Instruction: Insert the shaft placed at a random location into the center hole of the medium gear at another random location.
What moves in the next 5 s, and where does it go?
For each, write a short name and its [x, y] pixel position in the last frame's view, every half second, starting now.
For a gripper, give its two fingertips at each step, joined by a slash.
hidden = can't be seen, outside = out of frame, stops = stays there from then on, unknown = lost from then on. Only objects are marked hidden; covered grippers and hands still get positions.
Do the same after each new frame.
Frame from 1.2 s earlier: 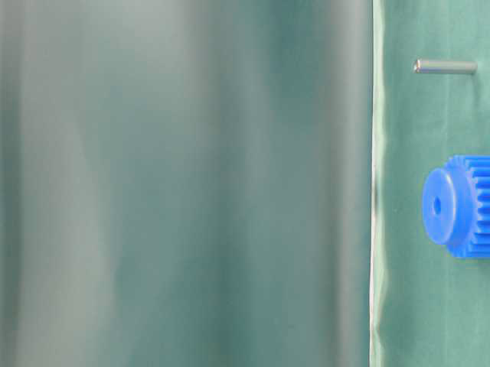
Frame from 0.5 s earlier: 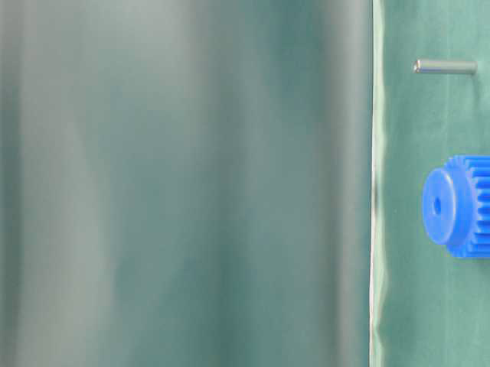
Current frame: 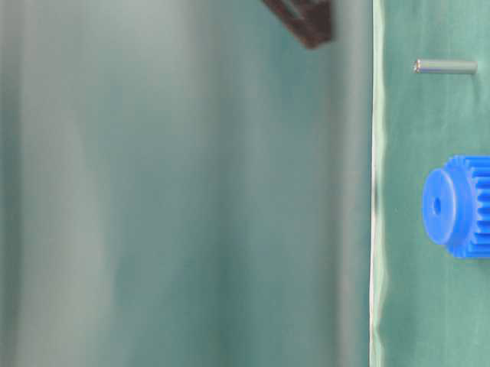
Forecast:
silver metal shaft: [446, 67] [446, 67] [446, 67] [444, 67] [416, 66] [371, 64] [363, 85] [366, 146] [365, 214] stops
black two-finger gripper: [328, 41]/[311, 47] [416, 71]/[394, 70] [427, 76]/[408, 73] [423, 80]/[412, 78] [396, 80]/[390, 78] [350, 77]/[347, 75] [341, 99]/[338, 96] [343, 161]/[340, 158] [339, 229]/[337, 226] [341, 229]/[339, 225] [343, 227]/[340, 223]

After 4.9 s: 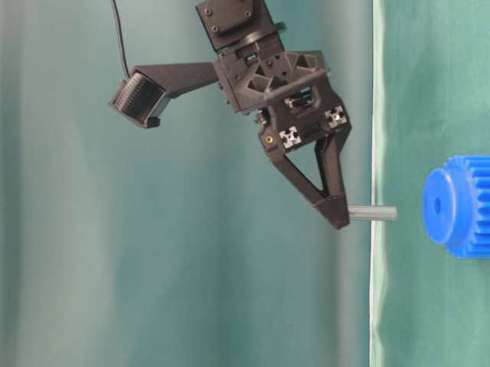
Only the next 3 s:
silver metal shaft: [364, 213] [377, 209] [409, 208] [440, 207] [453, 206] stops
black two-finger gripper: [340, 228]/[338, 224] [353, 225]/[350, 221] [385, 224]/[380, 221] [416, 223]/[410, 219] [429, 221]/[423, 217] [430, 219]/[421, 215] [411, 228]/[388, 212]

